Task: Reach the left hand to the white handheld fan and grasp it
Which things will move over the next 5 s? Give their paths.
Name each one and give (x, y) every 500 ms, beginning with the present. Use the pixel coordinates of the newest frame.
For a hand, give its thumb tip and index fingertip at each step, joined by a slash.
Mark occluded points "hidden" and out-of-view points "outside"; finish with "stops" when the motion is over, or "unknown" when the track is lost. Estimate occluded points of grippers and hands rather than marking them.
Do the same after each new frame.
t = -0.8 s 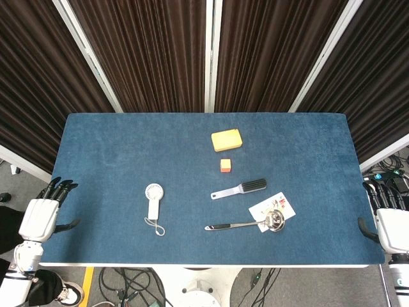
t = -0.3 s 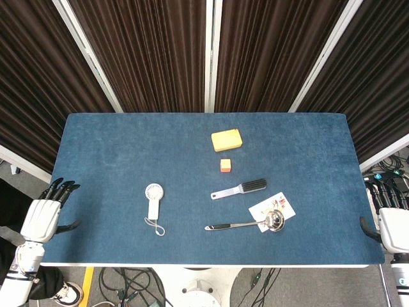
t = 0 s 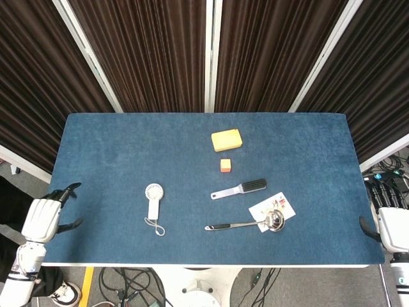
left robot hand: (82, 219)/(81, 184) (108, 227)/(113, 202) (130, 228)/(139, 207) (139, 225)/(149, 205) (141, 222)/(152, 202) (142, 220)/(153, 201) (142, 220)/(153, 201) (143, 220)/(154, 201) (143, 221)/(154, 201) (144, 221)/(153, 202) (138, 215)/(147, 195)

